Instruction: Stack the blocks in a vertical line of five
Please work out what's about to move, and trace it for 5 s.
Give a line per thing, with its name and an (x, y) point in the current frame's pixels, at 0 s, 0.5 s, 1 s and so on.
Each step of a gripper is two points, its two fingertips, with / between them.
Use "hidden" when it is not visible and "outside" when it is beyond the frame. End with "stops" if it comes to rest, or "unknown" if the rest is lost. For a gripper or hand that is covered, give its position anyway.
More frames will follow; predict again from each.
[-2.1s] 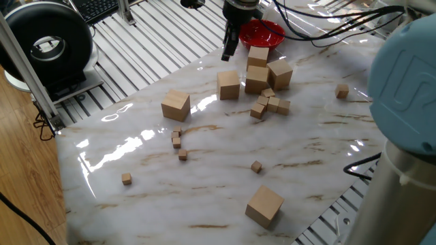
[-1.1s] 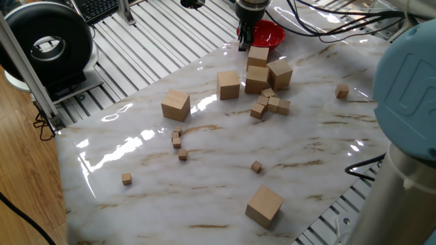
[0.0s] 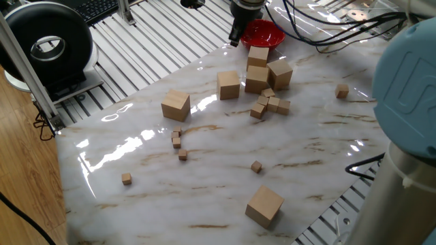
gripper: (234, 46)/(234, 46) (232, 46)/(232, 46) (233, 44)/(233, 44) (239, 39)/(240, 38) (240, 46)/(241, 41) (250, 46)/(245, 41) (253, 33)/(243, 27) (254, 48)/(236, 35) (262, 46)/(237, 35) (264, 54)/(239, 46) (275, 55)/(250, 48)

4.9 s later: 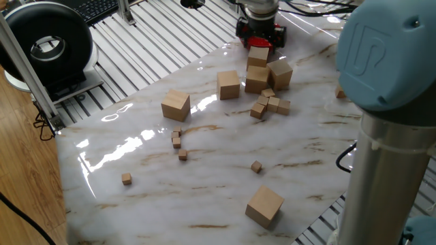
large wooden cube: (258, 59) (258, 59) (258, 59) (257, 59) (254, 59) (251, 55) (246, 45) (241, 42) (235, 49) (234, 55) (235, 57)
gripper: (273, 55)/(247, 47) (275, 58)/(250, 50) (271, 56)/(246, 47) (269, 57)/(244, 48) (260, 61)/(247, 55) (258, 59)/(250, 54) (251, 43)/(250, 43) (246, 41)/(246, 41) (238, 51)/(238, 50) (236, 57)/(237, 57) (238, 59)/(238, 59)

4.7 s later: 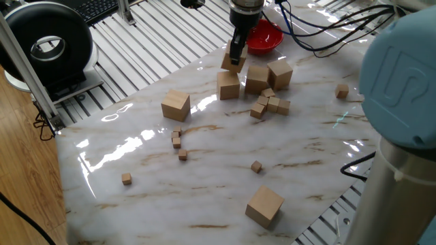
large wooden cube: (234, 56) (235, 57) (238, 55) (234, 59) (232, 59) (230, 60) (228, 64) (231, 66) stops
gripper: (237, 59)/(237, 58) (239, 59)/(239, 59) (242, 56)/(242, 56) (238, 61)/(238, 61) (240, 61)/(240, 61) (230, 62)/(230, 62) (233, 65)/(233, 65) stops

